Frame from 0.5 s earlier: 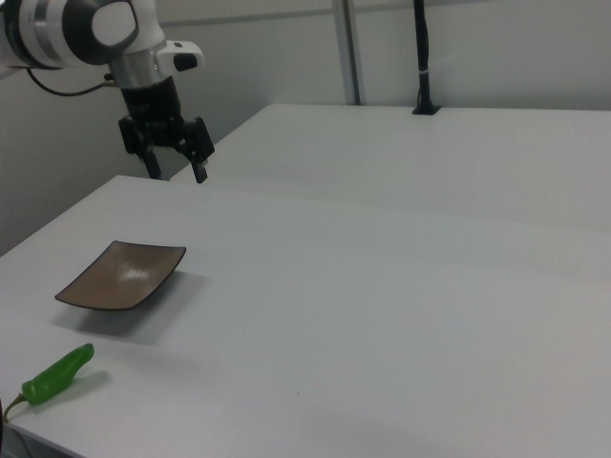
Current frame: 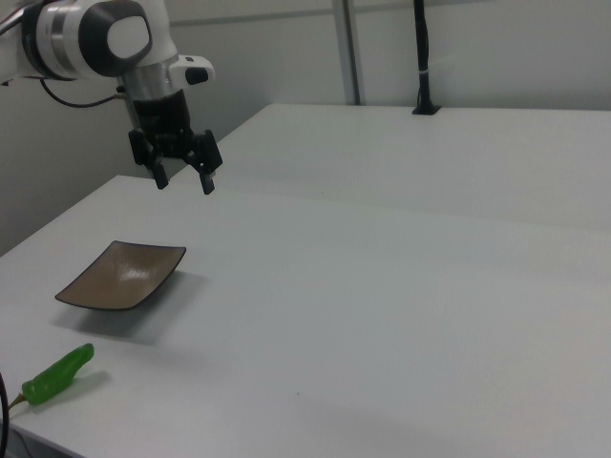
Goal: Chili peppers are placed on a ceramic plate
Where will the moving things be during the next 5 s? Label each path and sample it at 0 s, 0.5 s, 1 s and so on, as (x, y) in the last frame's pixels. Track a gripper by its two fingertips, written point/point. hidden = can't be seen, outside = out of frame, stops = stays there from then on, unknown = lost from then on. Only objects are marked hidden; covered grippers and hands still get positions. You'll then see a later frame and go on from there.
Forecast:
green chili pepper: (55, 377) (55, 377) (55, 377) (55, 377) (55, 377) (55, 377) (55, 377) (55, 377) (54, 380) (57, 357) (66, 301)
gripper: (209, 192)/(166, 188) (209, 191)/(166, 187) (166, 189)/(122, 187) (84, 207)/(37, 210) (27, 264)/outside (43, 319)/outside (66, 353)/(26, 351) (75, 368)/(35, 365) (76, 377)/(44, 374) (73, 365)/(59, 364) (76, 295)/(61, 293)

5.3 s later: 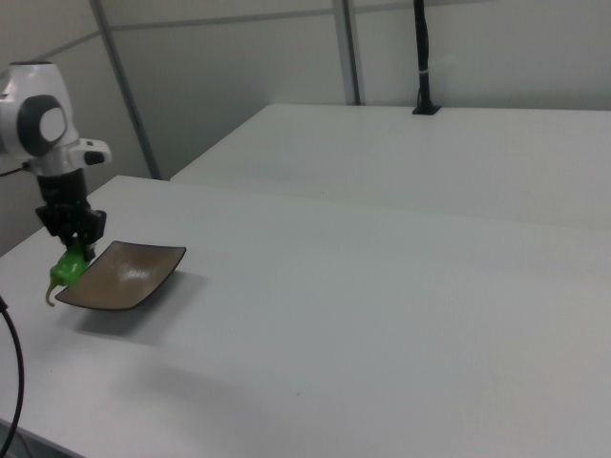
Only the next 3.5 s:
green chili pepper: (72, 264) (101, 265) (121, 267) (127, 271) (129, 271) stops
gripper: (88, 261)/(74, 258) (125, 257)/(111, 254) (137, 267)/(125, 263) (139, 272)/(127, 267) (147, 272)/(123, 263) (152, 269)/(121, 258) (156, 222)/(124, 213) (162, 181)/(133, 170)

